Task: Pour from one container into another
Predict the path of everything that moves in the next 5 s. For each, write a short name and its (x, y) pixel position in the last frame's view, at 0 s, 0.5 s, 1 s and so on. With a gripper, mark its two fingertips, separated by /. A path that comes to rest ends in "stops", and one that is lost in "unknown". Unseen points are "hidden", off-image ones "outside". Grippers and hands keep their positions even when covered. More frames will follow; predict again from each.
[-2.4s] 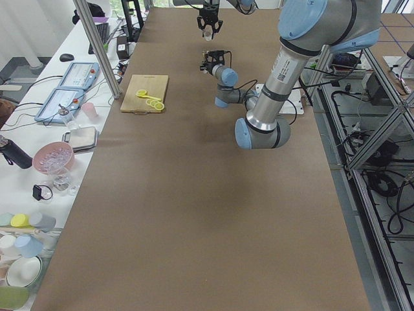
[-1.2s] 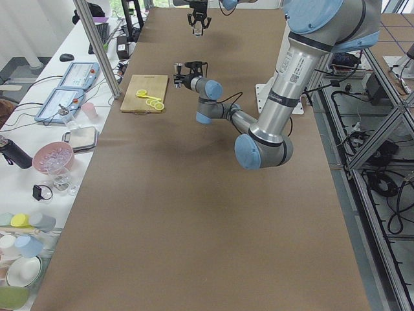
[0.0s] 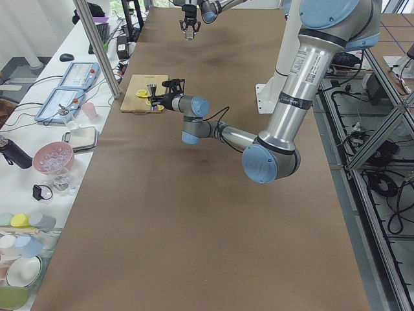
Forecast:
small clear glass: (190, 34) (191, 36) (193, 40) (195, 50) (197, 56) (200, 59) (199, 60) (198, 60) stops
steel jigger: (153, 97) (147, 102) (144, 107) (146, 112) (151, 116) (158, 118) (163, 126) (167, 133) (169, 136) (172, 139) (176, 141)
robot's left gripper: (150, 98)/(153, 98) (143, 102)/(146, 101) (138, 110)/(140, 108) (140, 116)/(141, 113) (148, 118)/(148, 115) (154, 120)/(153, 117) (161, 130)/(160, 127) (163, 139)/(161, 136) (165, 143)/(163, 140) (168, 145)/(166, 142) (173, 145)/(172, 142)
robot's right gripper: (194, 40)/(187, 39) (197, 40)/(191, 40) (196, 46)/(190, 45) (199, 56)/(193, 55) (200, 63)/(194, 62) (204, 65)/(197, 65) (203, 66)/(197, 66) (200, 66)/(194, 65) stops

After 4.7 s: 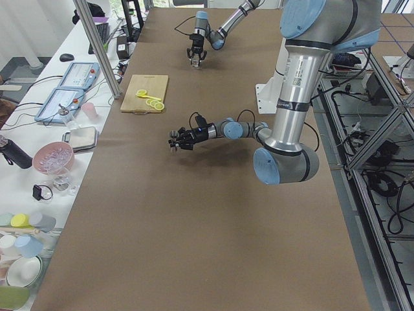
steel jigger: (173, 141) (177, 141) (181, 141) (182, 141) (182, 142) stops
robot's left gripper: (170, 146)/(169, 143) (174, 145)/(173, 142) (178, 145)/(177, 142) (179, 145)/(178, 142) (179, 145)/(178, 142) (179, 145)/(178, 143) (179, 145)/(178, 142) (179, 146)/(178, 143) (179, 146)/(178, 142) (181, 148)/(178, 139) (184, 149)/(179, 136)
robot's right gripper: (199, 67)/(192, 66) (198, 68)/(192, 67) (199, 68)/(191, 67) (200, 67)/(189, 65) (199, 64)/(187, 62) (194, 54)/(181, 52) (187, 48)/(176, 45) (182, 42)/(174, 40) (179, 38)/(174, 33) (178, 29)/(175, 21) (188, 21)/(186, 14)

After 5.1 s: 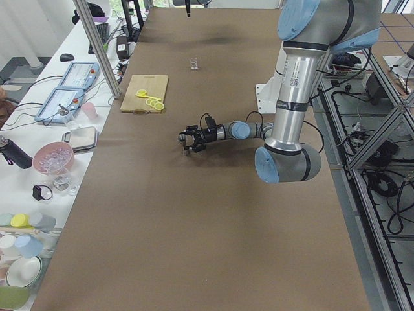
robot's left gripper: (184, 148)/(179, 136) (187, 146)/(184, 133) (193, 144)/(190, 131) (196, 139)/(194, 125) (197, 132)/(194, 119) (197, 127)/(194, 114) (194, 124)/(192, 110) (190, 116)/(189, 104) (179, 108)/(180, 97) (162, 109)/(168, 100) (148, 119)/(157, 109)
robot's right gripper: (190, 19)/(189, 12) (204, 11)/(205, 5) (216, 9)/(217, 3) (217, 8)/(218, 2) stops

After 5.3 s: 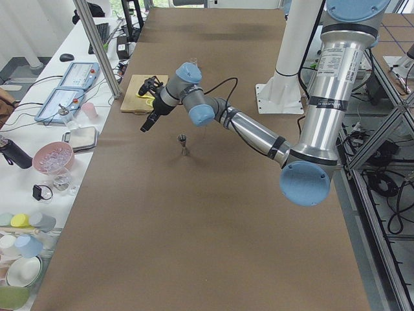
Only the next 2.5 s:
robot's left gripper: (143, 130)/(152, 118) (149, 162)/(153, 145) (162, 194)/(160, 175) (167, 219)/(168, 198) (163, 219)/(165, 197) (173, 217)/(173, 195)

